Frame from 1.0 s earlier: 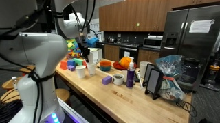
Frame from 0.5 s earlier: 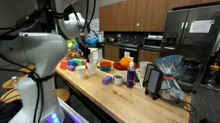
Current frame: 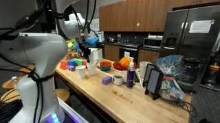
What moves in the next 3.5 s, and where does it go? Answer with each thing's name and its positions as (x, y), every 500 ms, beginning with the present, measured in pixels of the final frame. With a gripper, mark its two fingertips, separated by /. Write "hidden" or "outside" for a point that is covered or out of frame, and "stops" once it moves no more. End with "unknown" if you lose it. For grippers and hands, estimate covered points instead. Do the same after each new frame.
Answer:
white paper cup: (91, 59) (91, 66) stops
gripper: (89, 62)/(89, 62) (90, 62)/(89, 64) (91, 60)/(87, 64) (86, 58)/(82, 63) (82, 59)/(78, 63) (80, 63)/(76, 66) (81, 65)/(78, 69) (82, 66)/(79, 70)

